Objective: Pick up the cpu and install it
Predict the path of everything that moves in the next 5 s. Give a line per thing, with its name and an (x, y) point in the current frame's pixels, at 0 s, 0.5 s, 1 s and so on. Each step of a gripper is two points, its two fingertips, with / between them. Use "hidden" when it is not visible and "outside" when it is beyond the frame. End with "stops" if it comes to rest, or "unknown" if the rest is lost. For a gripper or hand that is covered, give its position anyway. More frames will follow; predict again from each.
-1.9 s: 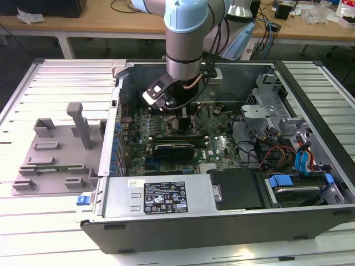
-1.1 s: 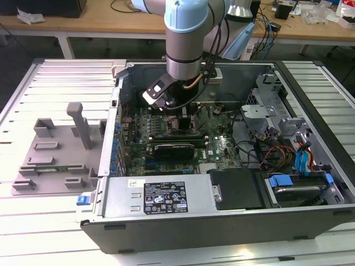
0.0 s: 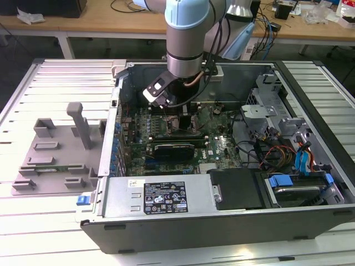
gripper: (183, 131)/(181, 118) (183, 128)/(182, 115) (183, 125)/(182, 119) (182, 122)/(182, 122) (182, 123)/(182, 122) (182, 124)/(182, 124) (182, 124)/(182, 124) (182, 124)/(182, 124) (182, 123)/(182, 123) (182, 120)/(182, 120) (183, 114)/(183, 114)

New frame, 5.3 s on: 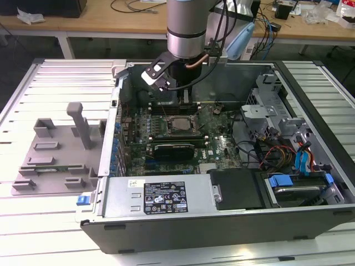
gripper: (183, 113)/(183, 113) (183, 113)/(183, 113) (183, 113)/(183, 113) (183, 112)/(183, 112) (184, 104)/(184, 104) (185, 103)/(185, 103) (195, 103)/(195, 102) (202, 103)/(202, 102) (214, 103)/(214, 102) (218, 105)/(218, 104) (219, 107)/(219, 107)

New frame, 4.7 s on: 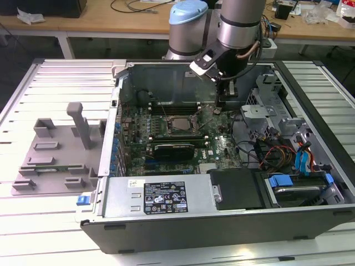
metal CPU socket retention frame: (204, 116) (204, 116) (204, 116) (202, 116) (199, 116) (194, 118) (190, 120) (185, 122) (182, 124) stops
gripper: (219, 105)/(219, 105) (219, 109)/(219, 109) (218, 112)/(218, 112) (216, 113)/(216, 113) (211, 113)/(211, 113) (202, 113)/(202, 113) (195, 113)/(195, 113) (194, 114)/(194, 114) (191, 115)/(191, 115) (188, 116)/(188, 116) (187, 116)/(187, 116)

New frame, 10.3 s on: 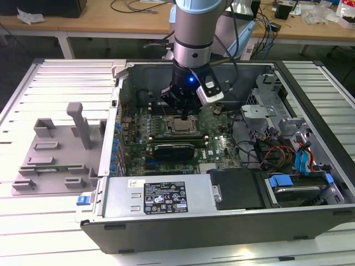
gripper: (184, 119)/(184, 119) (184, 120)/(184, 120) (184, 121)/(184, 121) (179, 122)/(179, 122) (175, 125)/(174, 125) (172, 125)/(172, 125) stops

